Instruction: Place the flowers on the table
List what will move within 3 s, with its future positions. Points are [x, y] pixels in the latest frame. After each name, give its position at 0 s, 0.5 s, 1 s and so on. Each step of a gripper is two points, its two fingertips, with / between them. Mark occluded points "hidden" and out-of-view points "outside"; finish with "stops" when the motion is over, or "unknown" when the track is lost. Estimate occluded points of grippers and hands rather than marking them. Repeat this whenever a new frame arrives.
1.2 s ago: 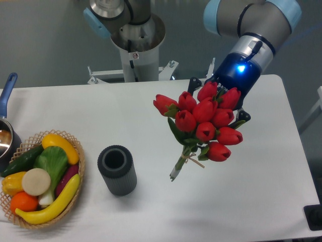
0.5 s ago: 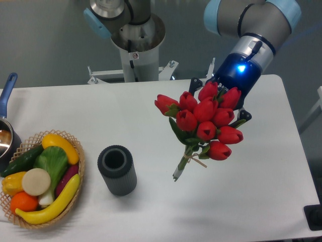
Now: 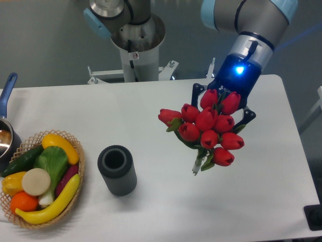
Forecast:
red tulip bouquet: [204, 130] [202, 139] [196, 148] [197, 148] [195, 161] [194, 169] [194, 169]
gripper: [211, 145]/[193, 136] [216, 149]/[199, 141] [214, 152]/[200, 145] [215, 145]/[206, 136] [211, 147]/[204, 136] [208, 162]/[193, 139] [221, 166]/[203, 143]

